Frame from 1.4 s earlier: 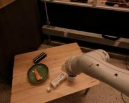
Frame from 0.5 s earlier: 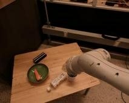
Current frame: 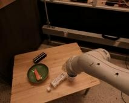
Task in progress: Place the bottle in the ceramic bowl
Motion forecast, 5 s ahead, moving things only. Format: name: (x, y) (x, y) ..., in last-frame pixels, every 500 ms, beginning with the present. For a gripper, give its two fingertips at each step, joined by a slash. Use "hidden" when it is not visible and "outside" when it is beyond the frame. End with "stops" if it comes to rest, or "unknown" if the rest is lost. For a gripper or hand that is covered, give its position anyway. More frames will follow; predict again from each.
robot's right gripper: (64, 68)/(64, 70) (64, 68)/(63, 70) (62, 67)/(61, 69) (50, 63)/(51, 66) (49, 58)/(53, 70) (59, 58)/(65, 72) (58, 66)/(65, 80) (55, 74)/(62, 87) (52, 74)/(60, 86) (52, 73)/(60, 84) (53, 75)/(61, 86)

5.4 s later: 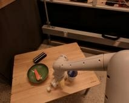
clear plastic bottle with white cap: (58, 81) (58, 82) (58, 81) (58, 81) (58, 81) (58, 81) (58, 82) (58, 82) (56, 79) (45, 75) (39, 74)
robot's right gripper: (53, 76)/(62, 87) (55, 78)/(60, 86) (53, 76)/(59, 84) (52, 74)/(59, 83) (53, 73)/(61, 84) (54, 75)/(62, 86) (55, 77)/(61, 84) (57, 80)/(60, 83) (56, 79)/(59, 82) (49, 76)/(49, 76) (37, 74)/(39, 76)

